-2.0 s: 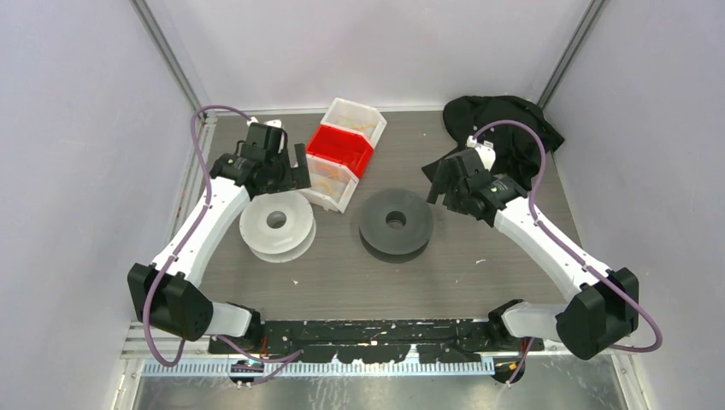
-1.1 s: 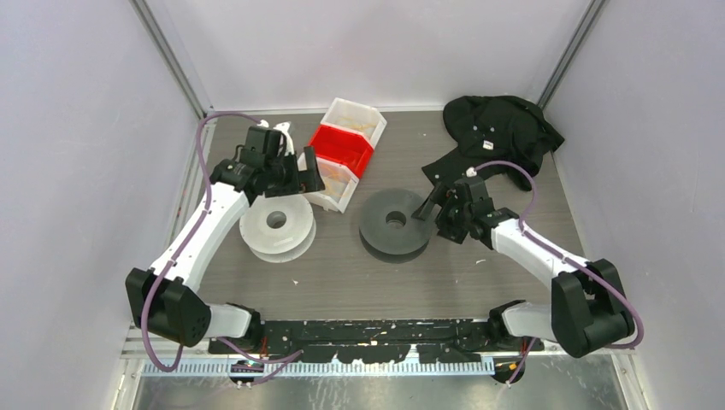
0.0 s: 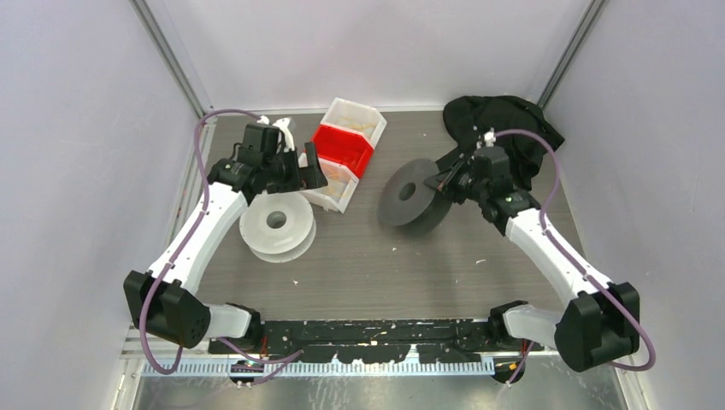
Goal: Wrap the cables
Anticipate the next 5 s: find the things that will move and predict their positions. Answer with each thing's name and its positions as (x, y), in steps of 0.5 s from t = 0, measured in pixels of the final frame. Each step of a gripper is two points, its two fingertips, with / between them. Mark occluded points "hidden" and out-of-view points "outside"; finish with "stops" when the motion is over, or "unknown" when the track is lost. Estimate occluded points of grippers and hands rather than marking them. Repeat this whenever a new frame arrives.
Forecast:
dark grey spool: (415, 197) (428, 184) (422, 174) (432, 170) (430, 172) (431, 175) (433, 179) (434, 179) (422, 159) (417, 150) (416, 148)
robot's right gripper: (426, 183)/(427, 184) (420, 167)/(421, 167) (408, 159)/(409, 159) (426, 161)/(426, 161) (413, 165)/(430, 162) (412, 165)/(436, 161) (430, 150)/(458, 149) (447, 172)/(453, 172) (436, 146)/(437, 146) (428, 137)/(429, 137) (421, 139)/(441, 136)

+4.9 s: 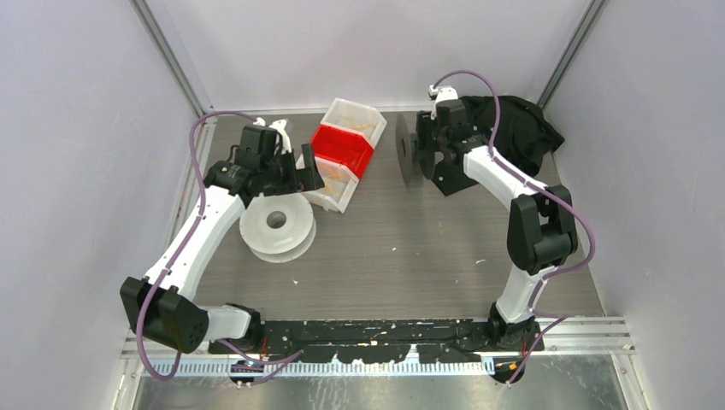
dark grey spool: (416, 148) (416, 148) (416, 149) (416, 151) (418, 156) (420, 164) (419, 171) (418, 179) (419, 178) (418, 166) (413, 150)
thin orange cable: (325, 183) (325, 183) (325, 183) (325, 183) (325, 183) (325, 183) (329, 173) (332, 162) (338, 157) (345, 158) (344, 160)
robot's left gripper: (291, 188)/(322, 183) (291, 190)/(323, 185) (295, 175)/(318, 172) (316, 174)/(332, 169) (315, 182)/(326, 177) (320, 183)/(321, 183) (312, 157)/(313, 157) (320, 139)/(321, 139) (332, 141)/(333, 141) stops
robot's right gripper: (420, 139)/(440, 137) (424, 132)/(446, 130) (446, 109)/(475, 111) (462, 136)/(492, 139) (464, 143)/(494, 146) (458, 154)/(487, 157) (440, 173)/(465, 175) (438, 181)/(438, 181) (437, 179)/(438, 179) (435, 154)/(436, 154) (432, 143)/(433, 142)

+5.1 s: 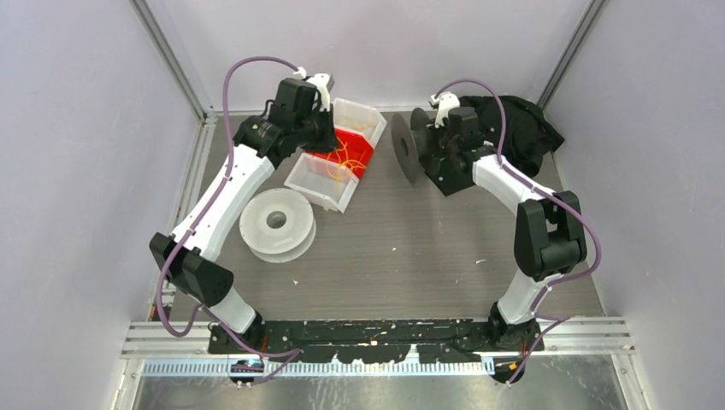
thin orange cable: (343, 161) (344, 163) (350, 164) (353, 166) (349, 173) (357, 177) (367, 195) (360, 214) (358, 209) stops
robot's left gripper: (336, 143)/(337, 143) (338, 145)/(339, 145) (342, 146)/(343, 146) (347, 153)/(347, 153) (348, 155)/(349, 155) (348, 157)/(349, 157) (326, 152)/(327, 153) (342, 160)/(342, 161) (343, 154)/(344, 155) stops
robot's right gripper: (432, 142)/(433, 142) (434, 144)/(442, 141) (446, 122)/(464, 118) (386, 142)/(402, 136) (359, 174)/(372, 170) (375, 161)/(375, 161) (448, 132)/(448, 132) (404, 168)/(413, 165) (360, 190)/(372, 190) (360, 182)/(372, 184) (364, 186)/(364, 186)

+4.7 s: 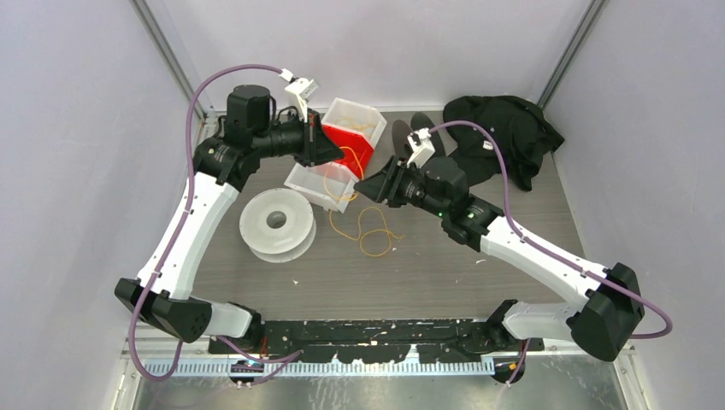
thin orange cable: (357, 208) (367, 207) (407, 215) (409, 244) (409, 222) (402, 205) (397, 198) stops
robot's left gripper: (344, 153)/(344, 153) (346, 155)/(348, 156) (349, 158)/(367, 162) (362, 175)/(381, 181) (362, 159)/(387, 158) (363, 149)/(387, 144) (379, 153)/(404, 151) (379, 162)/(403, 161) (400, 165)/(421, 162) (394, 156)/(413, 153) (381, 150)/(399, 146)
robot's right gripper: (356, 186)/(365, 187) (383, 183)/(383, 183) (437, 198)/(437, 198) (439, 232)/(439, 232) (451, 183)/(451, 183) (426, 141)/(426, 141) (427, 122)/(427, 122) (425, 127)/(425, 127) (426, 135)/(426, 135) (422, 142)/(422, 142) (418, 151)/(418, 151)

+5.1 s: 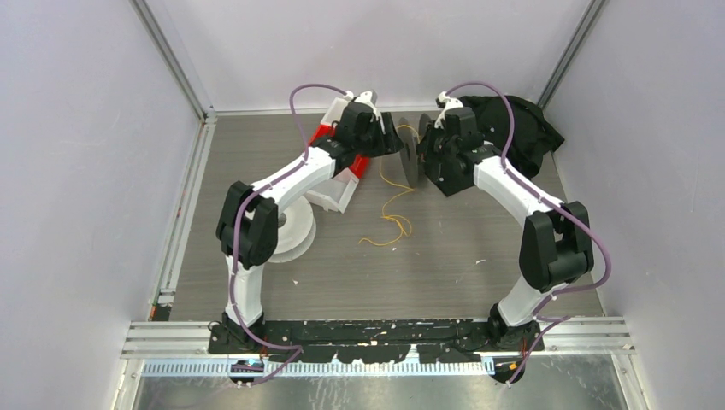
dark grey spool: (418, 149) (416, 149) (416, 149) (417, 147) (418, 147) (421, 152) (425, 162) (427, 172) (429, 178) stops
robot's left gripper: (383, 147)/(401, 144) (381, 162)/(401, 162) (390, 160)/(411, 162) (390, 152)/(413, 153) (406, 152)/(423, 153) (410, 152)/(418, 152) (407, 165)/(408, 165) (408, 166)/(414, 168) (407, 165)/(422, 172) stops
robot's right gripper: (416, 151)/(416, 151) (418, 147)/(418, 147) (416, 142)/(416, 142) (434, 119)/(434, 119) (436, 109)/(436, 109) (435, 110)/(436, 110) (440, 123)/(440, 123) (428, 147)/(428, 147) (431, 150)/(431, 150) (433, 148)/(433, 148) (430, 155)/(430, 155)

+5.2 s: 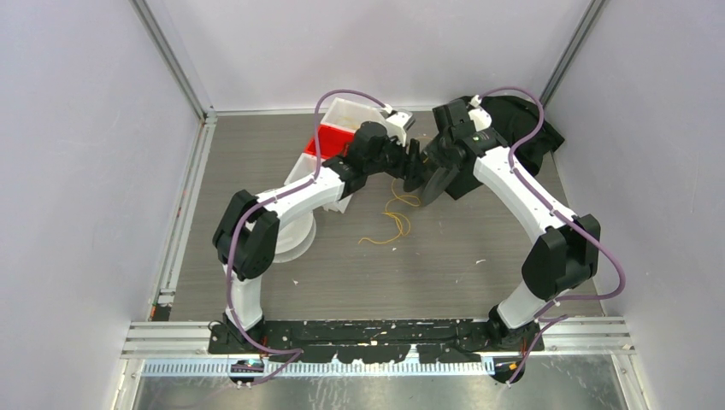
robot's left gripper: (411, 160)/(425, 167) (414, 159)/(425, 165) (416, 163)/(424, 168) (418, 164)/(420, 165) (421, 163)/(422, 164) (423, 166)/(425, 166) (428, 169)/(429, 170) (429, 167)/(431, 168) (429, 165)/(433, 167) (427, 162)/(435, 167) (423, 161)/(437, 169)
robot's right gripper: (430, 156)/(430, 156) (429, 156)/(429, 156) (427, 156)/(427, 157) (424, 158)/(427, 160) (423, 153)/(431, 160) (446, 139)/(463, 154) (457, 155)/(471, 164) (463, 164)/(463, 164) (460, 164)/(460, 164) (455, 165)/(456, 165) (452, 166)/(452, 166)

